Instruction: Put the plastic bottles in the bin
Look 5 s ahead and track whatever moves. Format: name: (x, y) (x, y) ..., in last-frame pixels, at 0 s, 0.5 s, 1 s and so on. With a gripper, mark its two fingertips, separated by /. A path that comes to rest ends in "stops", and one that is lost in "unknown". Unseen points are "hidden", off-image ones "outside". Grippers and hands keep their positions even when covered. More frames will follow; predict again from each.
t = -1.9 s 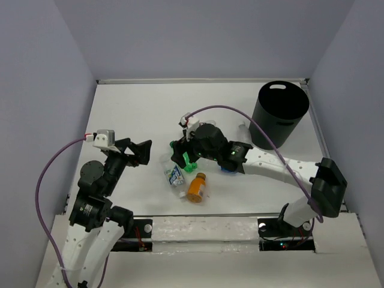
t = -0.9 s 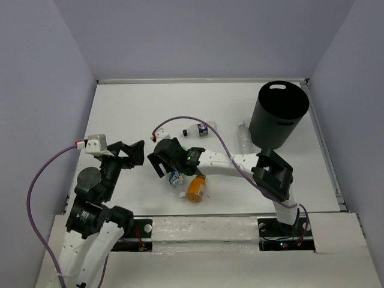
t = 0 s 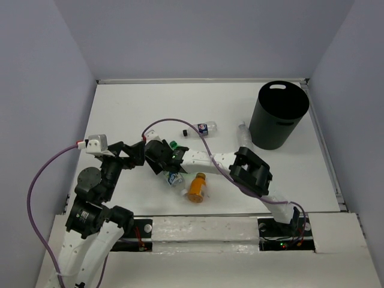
clear bottle with blue, green and white label: (172, 176) (174, 154) (240, 117) (280, 95) hidden (283, 115) (283, 115) (283, 115) hidden hidden (283, 115)
orange bottle: (197, 188) (213, 177) (211, 183) (205, 190) (196, 196) (192, 197) (197, 197) (197, 178) (228, 119) (290, 77) (274, 107)
green bottle: (184, 157) (184, 157) (184, 157) (184, 157) (184, 157) (182, 157) (178, 158) (180, 164) (181, 167) stops
robot's left gripper: (123, 141)/(144, 140) (111, 142)/(132, 138) (126, 142)/(145, 140) (157, 157)/(171, 151) (170, 157)/(185, 150) (172, 153)/(186, 147) (166, 150)/(177, 145) (159, 140)/(163, 139) (171, 153)/(188, 152) (178, 151)/(195, 153) (181, 153)/(191, 154)
robot's right gripper: (157, 164)/(167, 156) (156, 133)/(169, 125) (285, 45)/(301, 50) (285, 70)/(305, 77) (231, 92)/(250, 89) (190, 169)/(204, 159) (184, 192)/(199, 183) (186, 186)/(196, 180) (214, 114)/(227, 111) (291, 66)/(306, 70) (285, 76)/(307, 82)

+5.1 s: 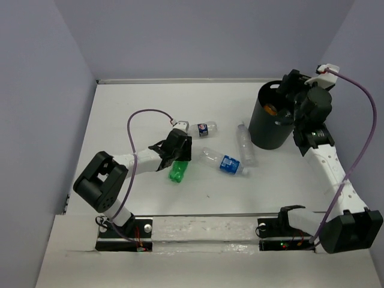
green bottle: (179, 167) (179, 166) (181, 165) (181, 151) (198, 124) (246, 90) (261, 91) (266, 100) hidden hidden hidden
robot's left gripper: (181, 152)/(191, 154) (179, 149)/(188, 150) (177, 147)/(186, 147) (172, 143)/(179, 142) (187, 111)/(194, 111) (237, 63)/(244, 64) (278, 65)/(285, 66) (266, 68)/(285, 71) (187, 75)/(210, 77) (142, 128)/(164, 128) (134, 135)/(156, 135)
robot's right gripper: (287, 75)/(309, 81) (275, 94)/(295, 99) (256, 107)/(274, 108) (246, 115)/(263, 113) (249, 129)/(267, 127) (242, 155)/(256, 152) (241, 169)/(253, 166) (241, 168)/(253, 163) (227, 158)/(241, 153) (200, 143)/(213, 129) (190, 135)/(198, 119)

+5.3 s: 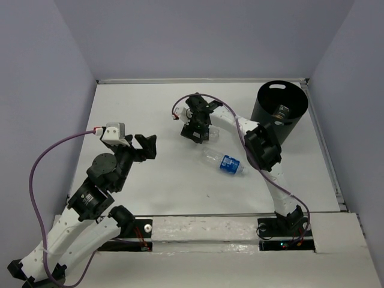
small clear bottle with black cap: (203, 133) (220, 98) (257, 91) (274, 99) (272, 101) (272, 102) (272, 102) (272, 102) (272, 102) (272, 102) hidden
clear unlabelled bottle: hidden (248, 143) (248, 143) (248, 143) (248, 143) (248, 143) (248, 143) (248, 143) (248, 143) (240, 143) (245, 114)
clear bottle with wide blue label: (224, 161) (224, 161) (224, 161) (224, 161) (224, 161) (225, 161) (224, 161) (222, 161) (211, 167) (195, 166) (188, 164)
robot's left gripper: (133, 135)/(155, 135) (134, 133)/(156, 134) (153, 135)/(172, 137) (189, 157)/(204, 155) (200, 162)/(214, 155) (204, 157)/(217, 149) (206, 152)/(219, 143) (209, 147)/(216, 143) (201, 149)/(208, 146) (184, 143)/(192, 140) (171, 140)/(180, 138)
robot's right gripper: (196, 141)/(202, 126) (194, 112)/(200, 101) (284, 53)/(302, 54) (275, 83)/(297, 88) (230, 117)/(252, 113) (223, 149)/(240, 145) (227, 158)/(236, 156) (221, 160)/(231, 158) (233, 141)/(250, 139) (232, 141)/(250, 137) (228, 135)/(237, 132)

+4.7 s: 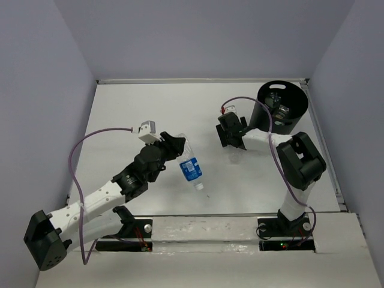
clear unlabelled bottle: (234, 143) (253, 90) (279, 84) (286, 96) (286, 104) stops
clear bottle with wide blue label: (189, 163) (187, 164) (187, 165) (194, 150) (210, 123) (241, 78) (265, 75) (271, 88) (274, 93) stops
robot's left gripper: (175, 140)/(183, 138) (172, 142)/(181, 140) (174, 143)/(183, 141) (176, 132)/(185, 130) (193, 96)/(203, 93) (223, 49)/(235, 46) (253, 53)/(265, 53) (262, 60)/(286, 66) (265, 62)/(289, 69) (180, 54)/(208, 53) (168, 130)/(190, 131)
robot's right gripper: (229, 139)/(244, 135) (227, 105)/(239, 103) (280, 74)/(295, 76) (288, 85)/(309, 91) (290, 78)/(312, 86) (274, 128)/(274, 128) (256, 155)/(256, 155) (254, 158)/(254, 158) (254, 157)/(255, 157) (252, 152)/(266, 148) (262, 147)/(276, 144)

